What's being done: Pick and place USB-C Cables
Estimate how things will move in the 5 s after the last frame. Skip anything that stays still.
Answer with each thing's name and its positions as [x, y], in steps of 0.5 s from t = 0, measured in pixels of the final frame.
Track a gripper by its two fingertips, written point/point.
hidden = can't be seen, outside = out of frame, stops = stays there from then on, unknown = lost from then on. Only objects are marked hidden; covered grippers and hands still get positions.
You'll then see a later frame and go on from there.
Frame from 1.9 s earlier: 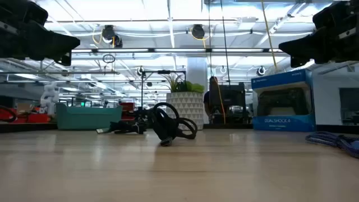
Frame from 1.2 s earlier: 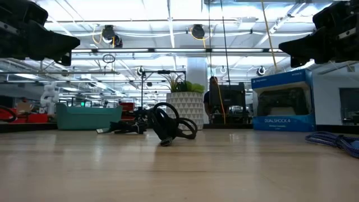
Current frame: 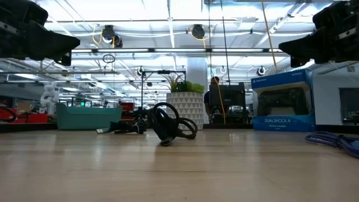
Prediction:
robot's left gripper: [78, 42]/[76, 41] [78, 42]/[76, 41] [78, 42]/[76, 41] [79, 42]/[77, 41] [79, 32]/[77, 30] outside outside outside outside outside [105, 18]/[105, 18]
robot's right gripper: [281, 44]/[281, 44] [281, 44]/[281, 44] [281, 44]/[281, 44] [281, 44]/[281, 44] [281, 44]/[281, 44] [281, 44]/[281, 44] [281, 44]/[281, 44] [281, 44]/[281, 44] [281, 44]/[281, 44] [280, 48]/[280, 48] [279, 54]/[279, 54]

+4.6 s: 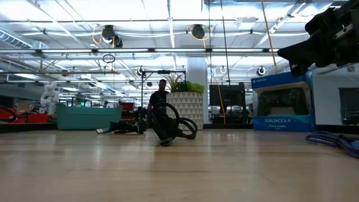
coiled black USB cable: [123, 127] [123, 127] [123, 127] [123, 127] [123, 127] [123, 127] [123, 127] [123, 127] [122, 127] [120, 127] [123, 119]
robot's left gripper: outside [109, 24]/[109, 24] [123, 52]/[123, 52] [121, 55]/[121, 55] [126, 53]/[126, 53] [136, 75]/[136, 75] [131, 105]/[130, 105] [133, 119]/[129, 121] [128, 129]/[126, 131] [130, 130]/[129, 130] [134, 120]/[134, 121]
robot's right gripper: [280, 50]/[280, 50] [279, 54]/[279, 54] [278, 49]/[278, 49] [266, 21]/[266, 21] [250, 17]/[250, 17] [244, 22]/[244, 22] stops

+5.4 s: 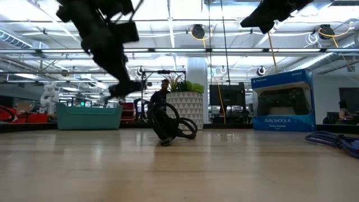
coiled black USB cable: [124, 90] [110, 43] [99, 15] [94, 13] [89, 12] [89, 16] [90, 27] [86, 37] [80, 44] [77, 71] [74, 99]
robot's left gripper: [131, 85]/[131, 84] [112, 31]/[111, 30] [100, 7]/[99, 5] [88, 6]/[87, 4] [88, 5]/[87, 3] [93, 13]/[93, 12] [97, 26]/[97, 25] [92, 37]/[93, 37] [83, 43]/[83, 43] [85, 72]/[85, 72] [82, 99]/[83, 99]

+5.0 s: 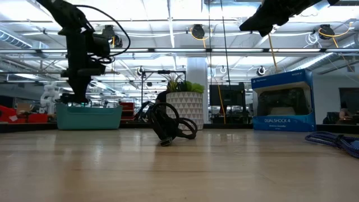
coiled black USB cable: [74, 99] [77, 110] [78, 116] hidden hidden hidden hidden hidden hidden hidden hidden
robot's left gripper: [82, 99]/[83, 99] [86, 109]/[87, 110] [85, 116]/[86, 116] [85, 115]/[88, 116] [88, 99]/[91, 99] [86, 68]/[88, 66] [104, 31]/[103, 27] [115, 15]/[114, 11] [120, 12]/[119, 8] [126, 21]/[125, 17] [126, 23]/[125, 19]
robot's right gripper: [242, 26]/[242, 26] [242, 26]/[242, 26] [242, 26]/[242, 26] [242, 26]/[242, 26] [242, 26]/[242, 26] [240, 23]/[240, 23] [235, 17]/[235, 17] [219, 19]/[219, 19] [209, 7]/[209, 7] [207, 26]/[207, 26] [247, 7]/[247, 7]

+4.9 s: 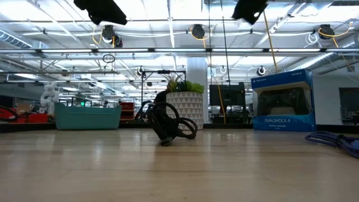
blue braided cable: [337, 143] [337, 143] [337, 143] [337, 143] [337, 143] [337, 144] [320, 134] [299, 102] [281, 61] [264, 19] [238, 9]
robot's left gripper: [126, 23]/[125, 19] [124, 22]/[123, 17] [129, 30]/[128, 25] [128, 32]/[126, 28] [127, 31]/[126, 26] [127, 31]/[126, 26] [128, 31]/[126, 26] [128, 31]/[126, 26] [130, 28]/[129, 23] [130, 28]/[129, 23] [136, 19]/[135, 13]
robot's right gripper: [235, 16]/[235, 16] outside [332, 38]/[332, 38] [309, 81]/[298, 82] [342, 110]/[311, 112] [337, 133]/[310, 131] [322, 127]/[318, 126] [301, 84]/[299, 84] [285, 22]/[284, 23] [270, 26]/[269, 27] [231, 4]/[230, 4]

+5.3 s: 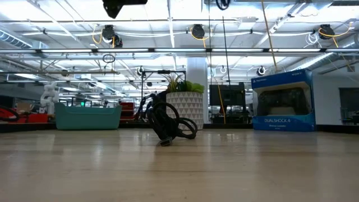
blue braided cable: [223, 3] [206, 1] [202, 1] [200, 1] [198, 3] [192, 4] [192, 4] [192, 4] [192, 4] [191, 3] hidden
robot's left gripper: [146, 0]/outside outside outside outside outside outside outside outside outside outside outside

